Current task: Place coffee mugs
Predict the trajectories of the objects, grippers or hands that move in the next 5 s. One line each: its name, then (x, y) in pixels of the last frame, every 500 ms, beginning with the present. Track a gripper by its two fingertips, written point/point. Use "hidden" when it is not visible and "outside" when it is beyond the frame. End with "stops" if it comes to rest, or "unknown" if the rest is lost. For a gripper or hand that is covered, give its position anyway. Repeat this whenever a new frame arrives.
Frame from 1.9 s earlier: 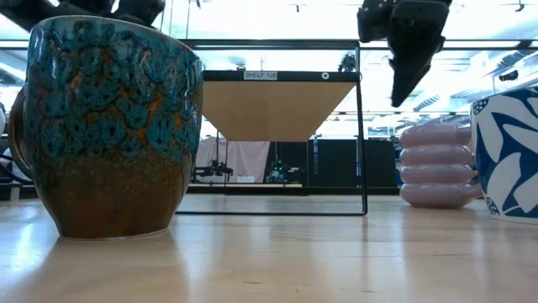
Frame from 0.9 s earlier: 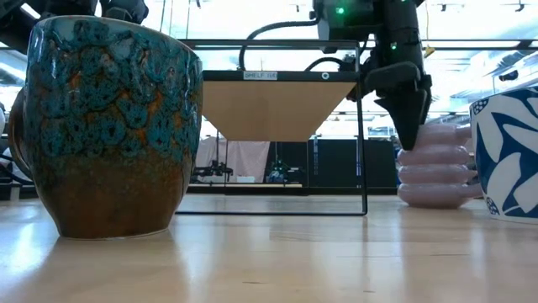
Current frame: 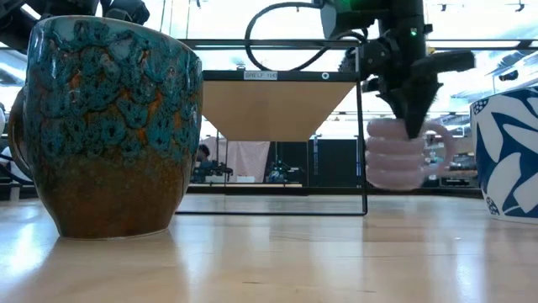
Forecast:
pink ribbed mug: (402, 154) (375, 102) (338, 74) (311, 79) (304, 84) (300, 85) (297, 88) (291, 88) stops
robot's right gripper: (412, 138)/(408, 138) (382, 88)/(380, 88) (343, 60)/(341, 60) (315, 69)/(312, 69) (306, 71)/(304, 72) (305, 74)/(303, 75) (301, 75)/(298, 75) (301, 75)/(299, 75) (298, 75)/(297, 75) (292, 71)/(291, 69) (288, 59)/(286, 55)

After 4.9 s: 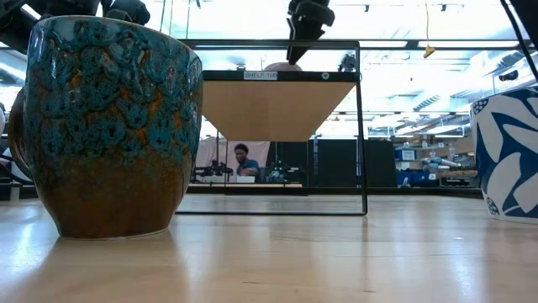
blue and white patterned mug: (528, 155) (528, 155) (528, 155) (528, 155) (528, 155) (528, 155) (528, 155) (528, 155) (528, 155) (481, 129) (421, 97)
robot's right gripper: (291, 63)/(289, 60) (271, 64)/(266, 55) (275, 90)/(269, 76) (279, 96)/(273, 82) (264, 60)/(258, 44) (310, 16)/(306, 25) (456, 22)/(429, 47) outside outside outside (487, 82)/(483, 85)

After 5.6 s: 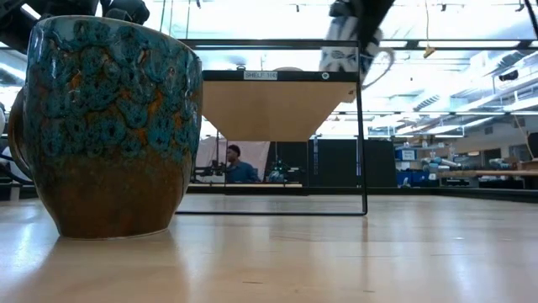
blue and white patterned mug: (351, 59) (318, 70) (306, 71) (299, 71) (294, 73) (289, 74) stops
robot's left gripper: (193, 68)/(192, 64) (193, 68)/(192, 65) (193, 70)/(191, 66) (192, 70)/(191, 67) (192, 71)/(191, 67) (192, 70)/(191, 67) (192, 70)/(191, 67) (192, 72)/(191, 68) (194, 61)/(192, 56) (180, 80)/(181, 72) (92, 49)/(92, 32)
robot's right gripper: (362, 52)/(360, 53) (325, 69)/(323, 70) (314, 68)/(312, 69) (313, 69)/(308, 70) (310, 67)/(303, 67) (294, 63)/(296, 65) (290, 59)/(293, 62) (305, 19)/(307, 21) (345, 46)/(346, 47) (357, 68)/(358, 65) (361, 49)/(365, 45)

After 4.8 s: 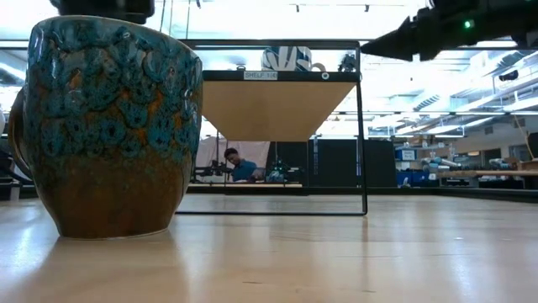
robot's left gripper: (142, 63)/(141, 47) (38, 53)/(39, 36) outside outside (2, 65)/outside outside outside outside outside outside outside
robot's right gripper: (359, 49)/(362, 47) (360, 44)/(364, 40) (360, 40)/(363, 37) (360, 36)/(362, 33) (360, 35)/(362, 34) (360, 37)/(362, 35) (360, 35)/(361, 34) (360, 31)/(361, 30) stops

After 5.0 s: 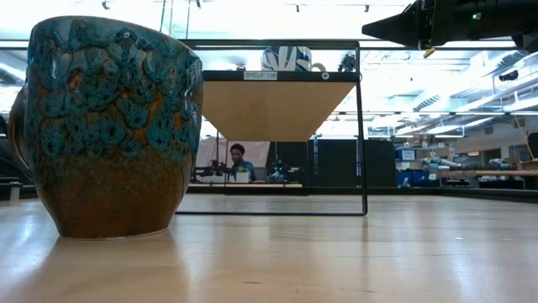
plain teal mug: hidden (17, 82) (68, 73) (146, 59) (199, 55) (215, 63) (219, 64) (221, 66) (224, 68) (229, 68) (234, 68)
robot's left gripper: outside outside (78, 54)/(78, 52) (170, 32)/(172, 31) (218, 33)/(220, 31) (228, 45)/(230, 44) (235, 51)/(237, 49) (234, 56)/(244, 49) (242, 55)/(253, 45) (255, 54)/(264, 45) (259, 45)/(268, 34)

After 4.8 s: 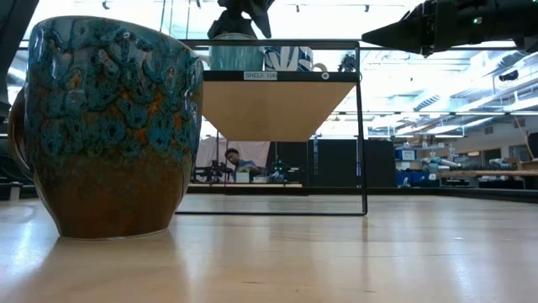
turquoise and brown glazed mug: (110, 126) (110, 126) (110, 126) (110, 126) (110, 126) (110, 126) (110, 126) (110, 126) (114, 124) (122, 118) (131, 113)
robot's left gripper: (260, 50)/(269, 40) (255, 27)/(261, 15) outside outside outside (71, 0)/outside (67, 79)/(49, 65) (69, 89)/(44, 72) (59, 118)/(36, 108) (61, 113)/(51, 109) (97, 67)/(89, 60)

